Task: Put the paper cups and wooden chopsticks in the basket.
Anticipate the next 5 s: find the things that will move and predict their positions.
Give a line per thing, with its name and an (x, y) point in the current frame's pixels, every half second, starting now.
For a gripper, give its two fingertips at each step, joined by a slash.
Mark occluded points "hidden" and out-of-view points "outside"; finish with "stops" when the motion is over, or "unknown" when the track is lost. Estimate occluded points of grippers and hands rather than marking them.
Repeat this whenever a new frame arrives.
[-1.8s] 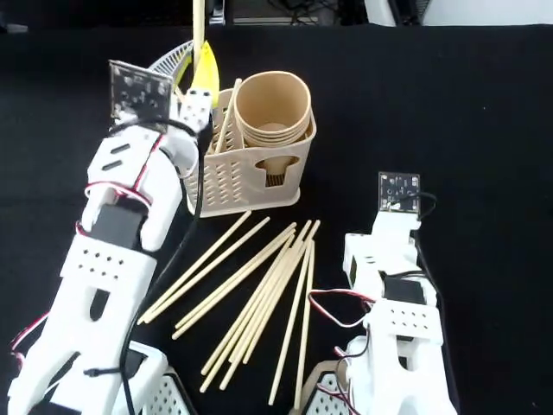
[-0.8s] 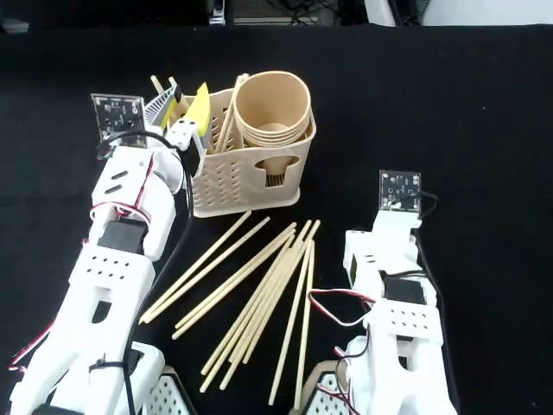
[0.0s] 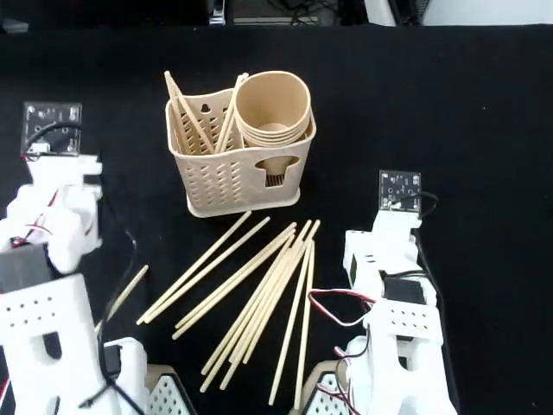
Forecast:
wooden chopstick: (105, 319) (107, 320) (109, 321) (111, 322) (128, 313) (146, 303) (164, 294) (177, 277) (177, 270) (175, 264) (176, 263)
left gripper: (54, 216)/(79, 216) (77, 234)/(102, 237) (100, 251)/(124, 258) (124, 269)/(146, 279) (138, 267)/(160, 279) (152, 266)/(173, 279) (166, 265)/(187, 278) (198, 243)/(217, 259) (216, 243)/(234, 261) (214, 239)/(231, 258) (211, 241)/(228, 260)

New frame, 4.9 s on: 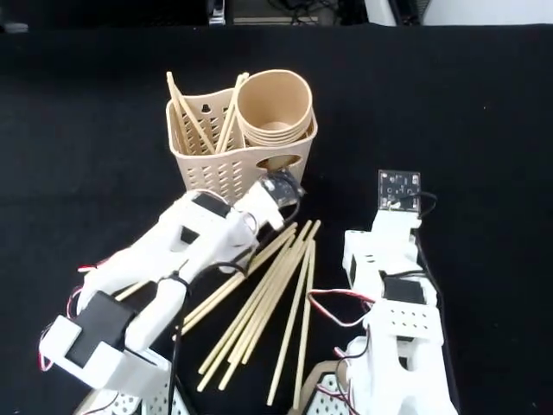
wooden chopstick: (194, 264) (191, 265) (187, 263) (184, 260) (182, 258) (182, 261) (182, 261) (182, 261) (183, 261) (187, 261) (188, 261)
wooden chopstick: (200, 269) (191, 277) (186, 276) (182, 273) (181, 272) (184, 277) stops
wooden chopstick: (237, 277) (235, 276) (235, 276) (235, 276) (235, 276) (235, 276) (235, 276) (236, 278) (241, 287) stops
wooden chopstick: (234, 285) (233, 285) (233, 284) (233, 284) (233, 284) (233, 284) (233, 284) (235, 286) (243, 294) stops
left gripper: (213, 240)/(230, 259) (203, 244)/(220, 262) (199, 243)/(216, 261) (197, 240)/(215, 258) (195, 239)/(216, 257) (199, 256)/(218, 274) (204, 262)/(222, 281) (209, 266)/(228, 286) (209, 266)/(231, 287) (190, 248)/(211, 266) (185, 250)/(205, 269)

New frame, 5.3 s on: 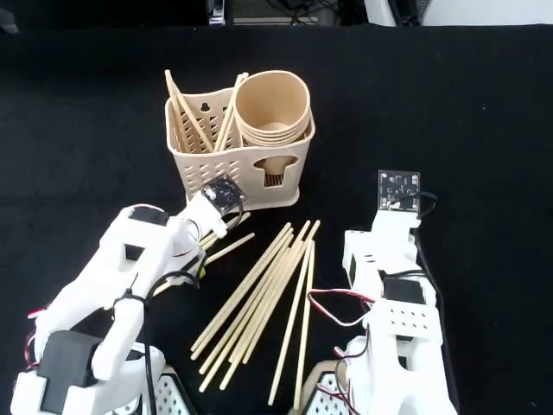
wooden chopstick: (175, 262) (197, 278) (213, 287) (200, 278) (236, 228) (266, 203) (254, 164) (223, 115) (192, 66) (221, 114) (227, 124)
wooden chopstick: (188, 261) (204, 279) (216, 289) (204, 280) (239, 229) (271, 203) (258, 162) (225, 111) (191, 61) (220, 114) (226, 124)
wooden chopstick: (186, 277) (194, 288) (202, 297) (206, 293) (214, 286) stops
left gripper: (185, 254)/(203, 275) (205, 274)/(218, 292) (220, 285)/(227, 294) (206, 272)/(211, 279) (236, 222)/(242, 229) (266, 199)/(272, 205) (252, 160)/(260, 165) (220, 112)/(229, 114) (188, 63)/(199, 63) (188, 93)/(217, 95) (201, 202)/(227, 217)

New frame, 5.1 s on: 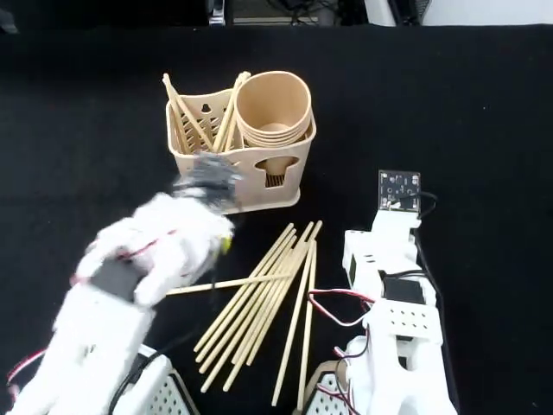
wooden chopstick: (214, 286) (214, 286) (214, 286) (214, 289) (217, 290) (224, 288) (228, 285) (230, 283) (232, 281) (232, 282) (239, 284)
wooden chopstick: (245, 288) (245, 288) (245, 288) (244, 288) (242, 284) (240, 280) (239, 278) (239, 276) (239, 275) (239, 276) (244, 277)
wooden chopstick: (246, 295) (246, 295) (246, 295) (245, 295) (244, 291) (243, 285) (242, 283) (242, 281) (243, 279) (243, 282) (248, 284)
wooden chopstick: (248, 304) (248, 304) (254, 300) (258, 298) stops
left gripper: (205, 227)/(228, 246) (219, 287)/(240, 309) (230, 280)/(251, 302) (234, 280)/(252, 300) (233, 284)/(247, 301) (236, 281)/(245, 293) (236, 278)/(244, 287) (237, 277)/(244, 285) (238, 275)/(244, 283) (238, 276)/(247, 290) (246, 280)/(257, 296)

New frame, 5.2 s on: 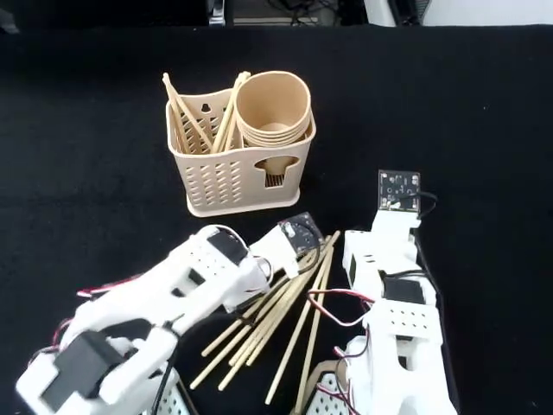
left gripper: (250, 282)/(261, 298) (239, 279)/(253, 297) (236, 279)/(251, 300) (230, 274)/(247, 294) (230, 275)/(246, 295) (230, 278)/(246, 297) (234, 279)/(248, 298) (239, 282)/(248, 294) (237, 281)/(246, 294) (231, 279)/(243, 296) (233, 280)/(246, 299)

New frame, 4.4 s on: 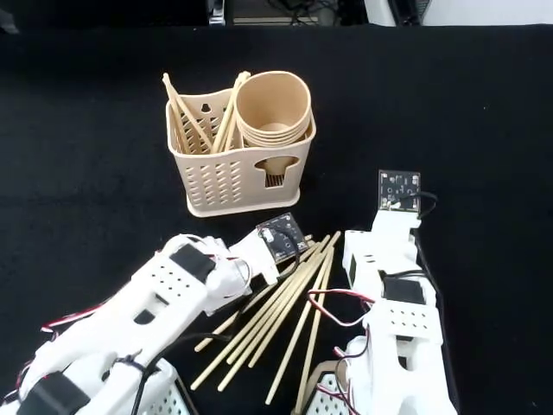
wooden chopstick: (240, 282) (240, 282) (241, 283) (244, 274) (248, 249) (253, 223) (240, 183) (214, 133) (188, 83) (202, 97) (221, 121)
wooden chopstick: (246, 281) (247, 281) (247, 282) (251, 271) (258, 240) (265, 209) (250, 169) (221, 122) (192, 75) (205, 94) (224, 123)
left gripper: (231, 278)/(243, 296) (232, 280)/(246, 298) (235, 283)/(247, 300) (240, 275)/(249, 288) (242, 247)/(252, 258) (245, 219)/(256, 228) (232, 179)/(243, 186) (207, 132)/(219, 136) (183, 85)/(196, 85) (176, 92)/(200, 94) (175, 108)/(208, 112)

